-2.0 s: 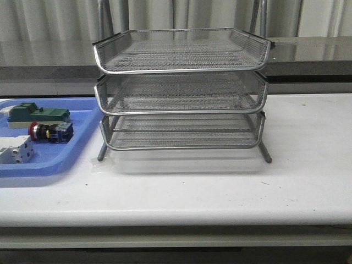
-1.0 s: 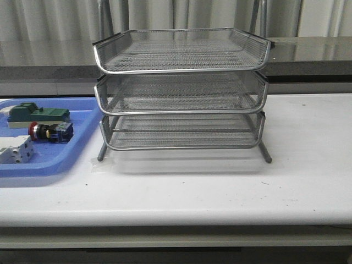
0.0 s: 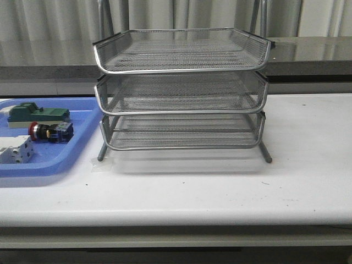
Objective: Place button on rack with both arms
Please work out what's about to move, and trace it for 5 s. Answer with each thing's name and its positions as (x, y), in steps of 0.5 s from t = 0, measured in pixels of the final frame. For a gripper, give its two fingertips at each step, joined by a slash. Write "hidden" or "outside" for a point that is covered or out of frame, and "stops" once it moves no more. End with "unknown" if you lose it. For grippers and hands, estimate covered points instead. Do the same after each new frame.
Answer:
silver mesh rack tray: (181, 92) (181, 92) (181, 92) (181, 92) (181, 92) (181, 92) (181, 93) (181, 97) (181, 109) (181, 114) (181, 116)
robot's right gripper: outside outside outside (293, 54)/(314, 80) (262, 96)/(279, 120) (245, 95)/(260, 117) (247, 105)/(250, 110) (247, 117)/(250, 122) (267, 141)/(271, 146) (271, 148)/(275, 152) (255, 139)/(272, 162)

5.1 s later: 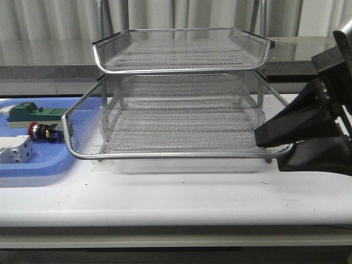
robot's right gripper: (256, 142)/(275, 166) (325, 138)/(351, 152) outside outside stops

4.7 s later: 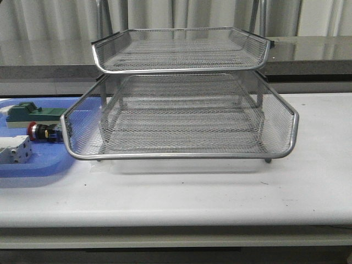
red-capped push button: (51, 132) (51, 132) (51, 132) (51, 132) (51, 132) (51, 132) (50, 133) (50, 116) (49, 87) (43, 34) (56, 16)
robot's left gripper: outside outside/(2, 54) outside/(19, 53) (33, 84)/(51, 96) (47, 118)/(56, 133) (58, 125)/(65, 142) (59, 137)/(65, 152) (61, 127)/(64, 134) (58, 91)/(62, 97) (42, 18)/(48, 24) (76, 9)/(82, 15)

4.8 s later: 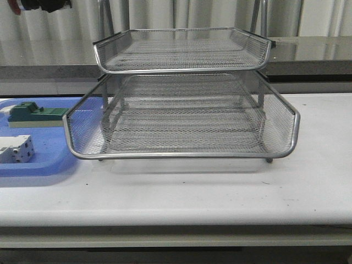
red-capped push button: (40, 2) (82, 38) (124, 74) (159, 104) (165, 115) stops
robot's left gripper: outside/(59, 4) (129, 47)/(133, 55) (181, 103)/(187, 115) (180, 106)/(189, 124) (178, 96)/(188, 114) (134, 39)/(148, 49) outside/(18, 8) outside outside outside outside

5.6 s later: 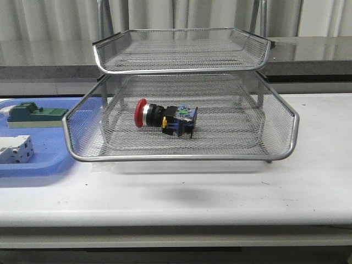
red-capped push button: (166, 118) (166, 118) (166, 118) (166, 118) (166, 118) (166, 118) (169, 105) (171, 92) stops
silver mesh rack tray: (181, 118) (181, 118) (181, 118) (181, 118) (181, 118) (181, 118) (181, 107) (181, 95) stops
robot's right gripper: outside outside outside (310, 153)/(310, 153) (204, 211)/(204, 211) (169, 201)/(169, 201) (175, 175)/(175, 175) (200, 135)/(200, 135) (206, 117)/(206, 117) (309, 39)/(309, 38) outside

